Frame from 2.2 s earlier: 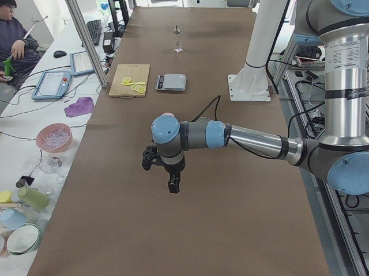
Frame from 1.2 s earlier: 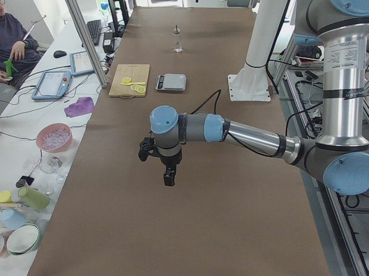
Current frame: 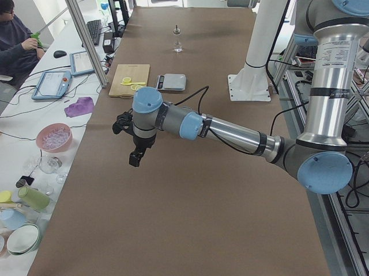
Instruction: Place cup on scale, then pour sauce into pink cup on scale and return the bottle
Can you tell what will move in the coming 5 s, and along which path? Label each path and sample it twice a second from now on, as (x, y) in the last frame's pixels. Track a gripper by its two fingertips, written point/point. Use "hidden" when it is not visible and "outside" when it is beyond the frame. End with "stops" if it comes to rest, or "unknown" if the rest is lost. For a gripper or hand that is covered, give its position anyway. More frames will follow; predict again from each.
pink cup: hidden hidden (168, 121) (168, 121) (168, 121) (168, 121) (167, 119) (165, 112) (164, 104) (164, 94) (167, 78)
robot's left gripper: (136, 165)/(148, 149) (134, 162)/(146, 146) (136, 158)/(146, 142) (149, 144)/(154, 128) (163, 132)/(166, 118) (166, 126)/(168, 114) (167, 125)/(168, 118) (167, 123)/(167, 123) (164, 114)/(165, 114) (162, 94)/(162, 93) (168, 80)/(168, 80)
robot's right gripper: (188, 2)/outside (189, 2)/outside (189, 3)/outside (190, 7)/(188, 2) (191, 10)/(190, 6) stops

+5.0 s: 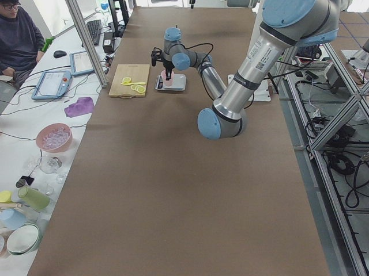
robot's left gripper: (168, 81)/(168, 80) (169, 74)/(169, 74) (170, 76)/(170, 76) (171, 76)/(171, 76) (172, 77)/(172, 76) (172, 77)/(172, 77) (173, 77)/(173, 76) (173, 78)/(173, 71) (172, 78)/(174, 68) (155, 104)/(162, 94) (137, 149)/(150, 137)
robot's right gripper: (192, 11)/(190, 7) (192, 11)/(191, 7) (192, 11)/(191, 7) (192, 11)/(191, 7) (192, 11)/(191, 7) (192, 11)/(191, 7) (192, 11)/(191, 7) (192, 11)/(191, 7) (192, 11)/(190, 7) (193, 14)/(191, 10) (193, 20)/(193, 17)

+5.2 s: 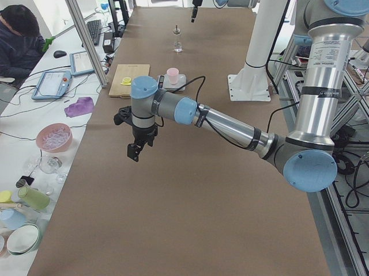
robot's left gripper: (136, 161)/(150, 147) (141, 171)/(154, 156) (155, 197)/(164, 178) (163, 200)/(170, 179) stops
robot's right gripper: (192, 25)/(193, 21) (192, 34)/(192, 28) (191, 36)/(191, 30) (191, 40)/(190, 34) (189, 43)/(188, 36) (186, 46)/(186, 40) (184, 49)/(183, 43) (183, 50)/(182, 43) (181, 50)/(180, 44) (179, 51)/(178, 45) (178, 51)/(177, 44)

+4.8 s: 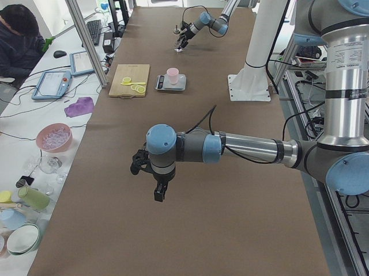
clear glass sauce bottle: (178, 40) (178, 40) (177, 40) (176, 39) (176, 37) (175, 36) (174, 34) (172, 32) (173, 33) (175, 34) (176, 36)
robot's left gripper: (162, 198)/(169, 177) (162, 198)/(169, 177) (162, 198)/(169, 177) (162, 198)/(169, 177) (162, 198)/(169, 177) (162, 199)/(169, 178) (166, 202)/(171, 180) stops
robot's right gripper: (178, 51)/(178, 44) (178, 51)/(177, 44) (176, 51)/(176, 46) (176, 51)/(176, 46) (175, 49)/(175, 44) (174, 47)/(174, 43) (173, 46)/(173, 41) (172, 43)/(173, 37) (173, 45)/(173, 38) (176, 47)/(176, 39) (179, 48)/(179, 40)

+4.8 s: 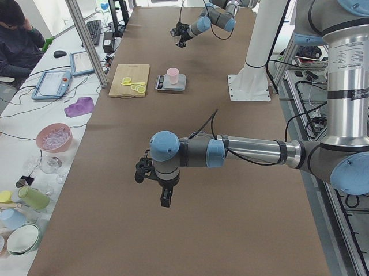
clear glass sauce bottle: (175, 35) (176, 39) (177, 44) (177, 46) (177, 48) stops
robot's left gripper: (168, 203)/(172, 182) (168, 203)/(172, 181) (168, 203)/(173, 182) (168, 203)/(173, 182) (169, 204)/(173, 182) (169, 205)/(173, 183) (169, 205)/(173, 183) (173, 207)/(176, 186) stops
robot's right gripper: (178, 47)/(178, 39) (180, 51)/(180, 43) (179, 55)/(179, 46) (178, 56)/(179, 47) (179, 56)/(179, 47) (179, 54)/(180, 45) stops

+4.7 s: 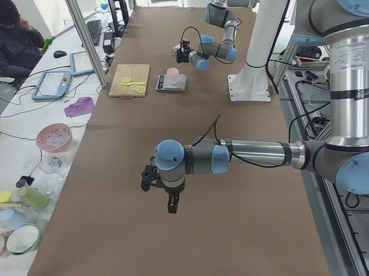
robot's right gripper: (180, 52)/(181, 44) (180, 53)/(181, 44) (181, 52)/(182, 43) (182, 50)/(183, 42) (182, 51)/(183, 43) (183, 50)/(184, 42) (184, 49)/(185, 41) (184, 49)/(185, 41) (186, 49)/(187, 41) stops

